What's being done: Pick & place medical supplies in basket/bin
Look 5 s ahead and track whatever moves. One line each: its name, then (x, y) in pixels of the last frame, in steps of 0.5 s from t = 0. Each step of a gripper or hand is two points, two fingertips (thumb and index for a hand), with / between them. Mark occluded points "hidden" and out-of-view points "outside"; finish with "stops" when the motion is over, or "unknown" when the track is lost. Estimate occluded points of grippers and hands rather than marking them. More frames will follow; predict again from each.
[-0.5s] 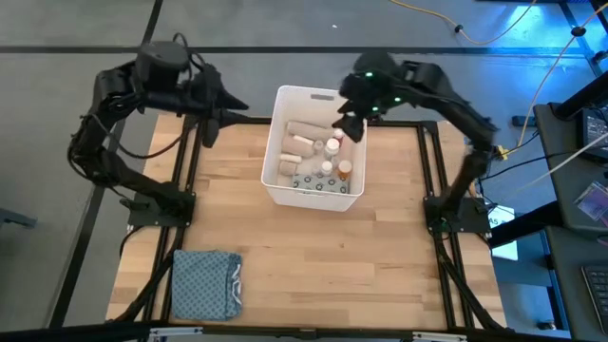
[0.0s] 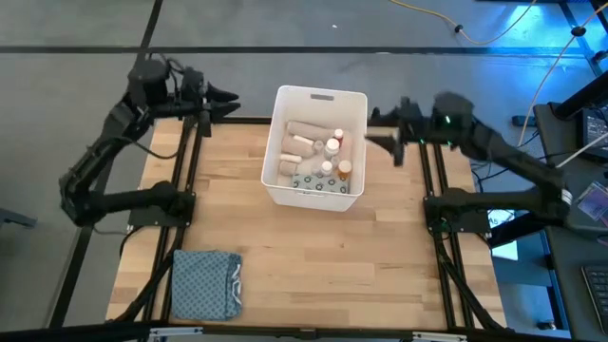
human hand: outside outside outside outside outside outside (121, 239)/(130, 238) (140, 230)/(148, 228) (159, 220)/(165, 219) (166, 217)/(172, 215) (165, 217)/(172, 215)
robot's left gripper: (239, 97)/(241, 105) (230, 109)/(231, 114) (219, 122)/(221, 127) (211, 129)/(215, 134) (213, 130)/(217, 135) stops
robot's right gripper: (362, 134)/(365, 119) (384, 152)/(388, 139) (386, 164)/(388, 152) (384, 168)/(386, 156) (379, 175)/(381, 162) (383, 171)/(386, 158) stops

